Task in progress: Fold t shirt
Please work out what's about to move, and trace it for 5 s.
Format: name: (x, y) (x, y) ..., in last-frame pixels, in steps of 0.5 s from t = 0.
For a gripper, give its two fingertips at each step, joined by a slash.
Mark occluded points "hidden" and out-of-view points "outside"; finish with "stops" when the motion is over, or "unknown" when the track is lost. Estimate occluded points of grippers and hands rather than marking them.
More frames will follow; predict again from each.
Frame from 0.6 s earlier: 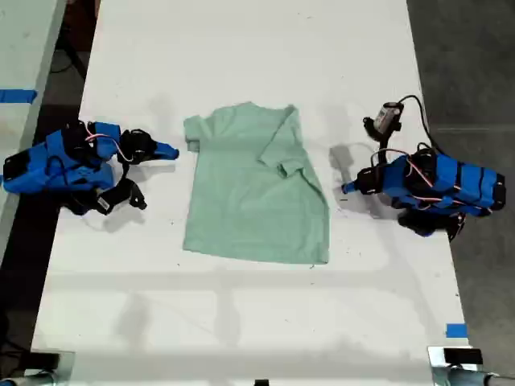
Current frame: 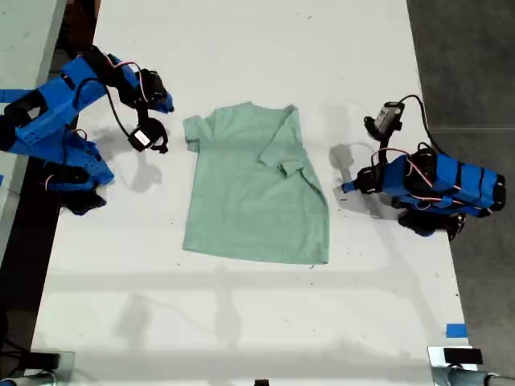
robot's left gripper: (173, 103)/(173, 103) (183, 109)/(195, 108) (189, 126)/(194, 126) (179, 120)/(180, 120) (240, 127)/(241, 127) (232, 133)/(245, 135) (179, 143)/(179, 143) (176, 152)/(176, 152) stops

